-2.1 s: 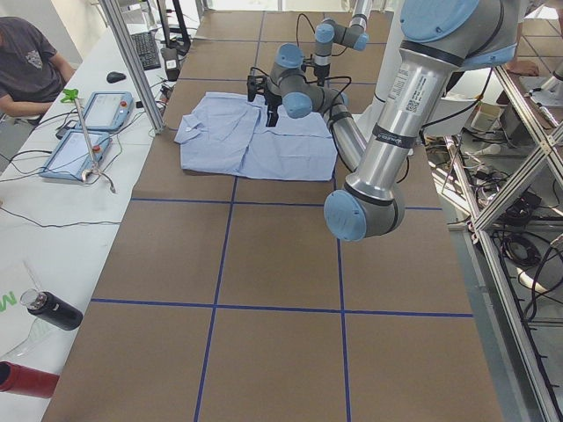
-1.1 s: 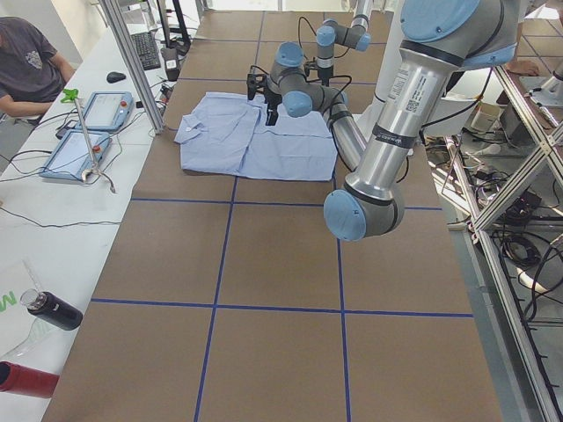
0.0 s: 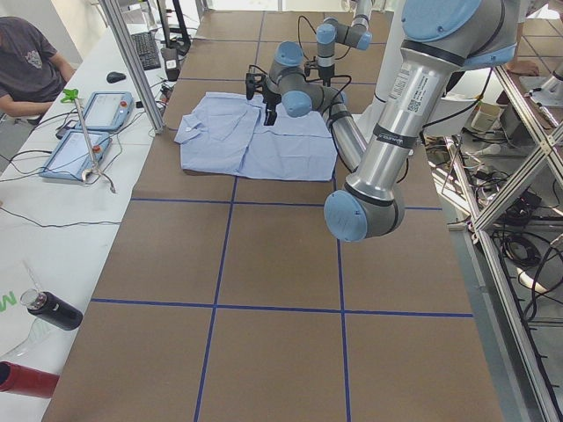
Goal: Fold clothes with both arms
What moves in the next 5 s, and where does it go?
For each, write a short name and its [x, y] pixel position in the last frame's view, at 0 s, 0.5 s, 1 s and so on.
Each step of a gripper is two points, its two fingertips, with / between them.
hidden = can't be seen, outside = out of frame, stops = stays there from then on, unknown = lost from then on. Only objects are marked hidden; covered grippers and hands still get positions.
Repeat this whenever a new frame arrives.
robot's left gripper: [266, 125]/[265, 105] [266, 126]/[265, 106] [276, 146]/[272, 127] [308, 164]/[301, 148] [320, 180]/[313, 166] [325, 186]/[318, 174] [329, 184]/[324, 174] [329, 184]/[325, 176] [328, 177]/[328, 177] [332, 163]/[332, 163] [339, 149]/[339, 149]
robot's right gripper: [327, 100]/[327, 100] [326, 99]/[326, 99] [324, 97]/[324, 97] [320, 93]/[320, 93] [318, 91]/[318, 91] [318, 90]/[318, 90] [317, 89]/[317, 89] [315, 89]/[315, 89] [314, 88]/[314, 88] [314, 84]/[314, 84] [320, 75]/[320, 75]

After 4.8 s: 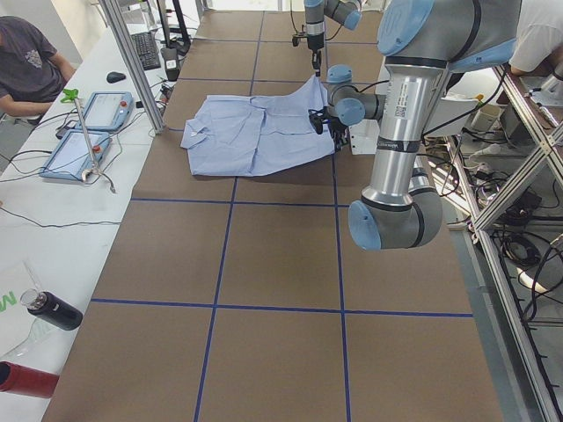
light blue shirt: [259, 133] [271, 133] [284, 133] [286, 135] [276, 138] [267, 140] [264, 139] [261, 139] [259, 138] stops
robot's left gripper: [336, 153]/[336, 153] [344, 147]/[344, 147] [365, 144]/[365, 143] [361, 143]/[361, 143] [320, 145]/[320, 145] [285, 155]/[285, 155] [263, 159]/[263, 158] [256, 160]/[256, 160] [241, 166]/[241, 166] [234, 166]/[234, 166] [231, 168]/[231, 168]
robot's right gripper: [317, 78]/[317, 78] [327, 71]/[327, 71] [346, 68]/[346, 68] [339, 70]/[339, 70] [303, 80]/[303, 80] [270, 79]/[270, 79] [253, 77]/[253, 77] [243, 77]/[243, 77] [239, 81]/[239, 81] stops

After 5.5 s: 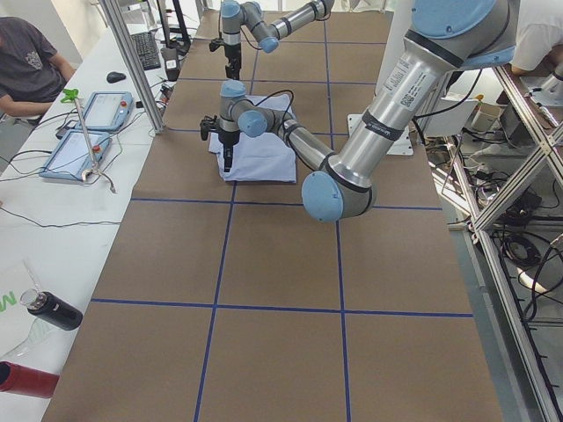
light blue shirt: [255, 140] [255, 140] [255, 140] [255, 140] [255, 140] [255, 140] [265, 131] [278, 119] [288, 115] [297, 111] [297, 111]
robot's left gripper: [228, 171]/[228, 163] [226, 163]/[226, 147] [229, 155]/[229, 139] [230, 153]/[230, 138] [230, 153]/[230, 138] [230, 154]/[230, 139] [232, 151]/[232, 136] [235, 145]/[234, 130] [239, 142]/[239, 127] [269, 139]/[267, 124] [302, 137]/[296, 120]
robot's right gripper: [234, 86]/[237, 82] [243, 90]/[248, 82] [265, 92]/[269, 84] [279, 98]/[281, 90] [283, 100]/[284, 95] [284, 99]/[284, 98] [291, 91]/[291, 91] [315, 79]/[315, 78] [339, 67]/[339, 67] [326, 68]/[325, 65] [300, 59]/[300, 56]

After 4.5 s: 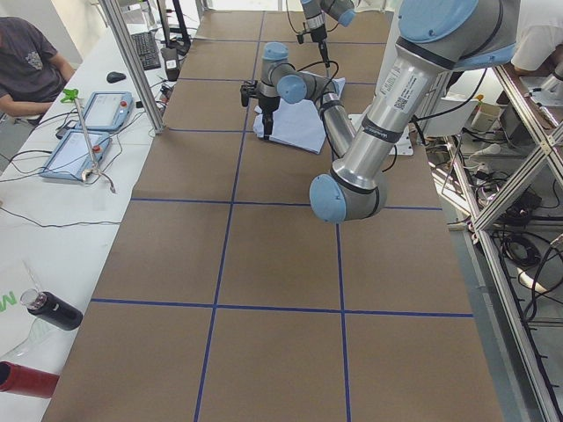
light blue shirt: [297, 111] [297, 111] [297, 111] [297, 111] [297, 111] [297, 111] [297, 111] [297, 110] [291, 113] [282, 119] [274, 125]
robot's left gripper: [271, 139]/[269, 124] [305, 137]/[298, 121] [320, 146]/[312, 131] [318, 151]/[310, 138] [317, 154]/[310, 142] [317, 154]/[311, 144] [317, 153]/[313, 147] [316, 147]/[316, 147] [298, 149]/[298, 149] [254, 148]/[254, 148] [218, 143]/[217, 142]
robot's right gripper: [324, 68]/[323, 64] [300, 59]/[299, 55] [295, 58]/[294, 55] [293, 59]/[293, 56] [293, 59]/[293, 56] [293, 59]/[293, 56] [292, 59]/[292, 55] [290, 57]/[291, 54] [288, 55]/[289, 52] [286, 52]/[287, 49] [284, 50]/[285, 47]

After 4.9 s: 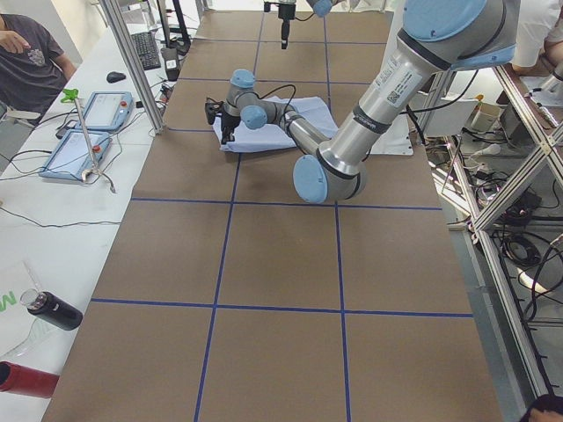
light blue shirt: [274, 125] [266, 127] [258, 130] stops
robot's left gripper: [221, 143]/[221, 143] [199, 138]/[199, 138] [194, 137]/[194, 137] [196, 141]/[195, 129] [209, 145]/[209, 126] [223, 134]/[223, 114] [251, 136]/[249, 115] [282, 148]/[276, 128] [311, 152]/[303, 134] [319, 150]/[311, 135] [319, 156]/[310, 141]
robot's right gripper: [284, 50]/[285, 47] [283, 50]/[284, 47] [281, 50]/[283, 47] [272, 55]/[273, 52] [266, 61]/[268, 57] [265, 77]/[267, 71] [277, 86]/[279, 80] [282, 85]/[285, 79] stops

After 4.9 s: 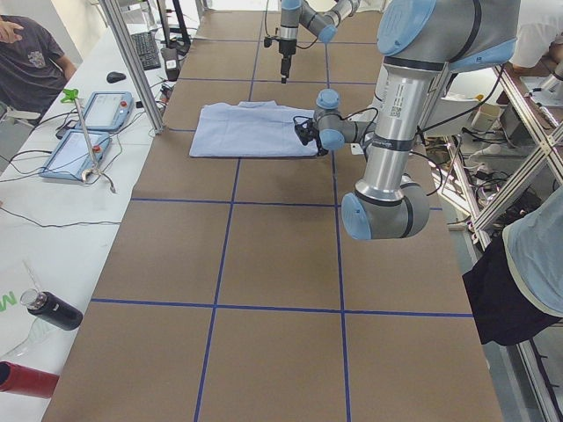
robot's right gripper: [284, 84]/[286, 79] [284, 84]/[286, 79] [284, 84]/[286, 79] [284, 84]/[287, 79] [294, 97]/[299, 91] [307, 109]/[314, 100] [310, 115]/[316, 106] [309, 117]/[316, 107] stops

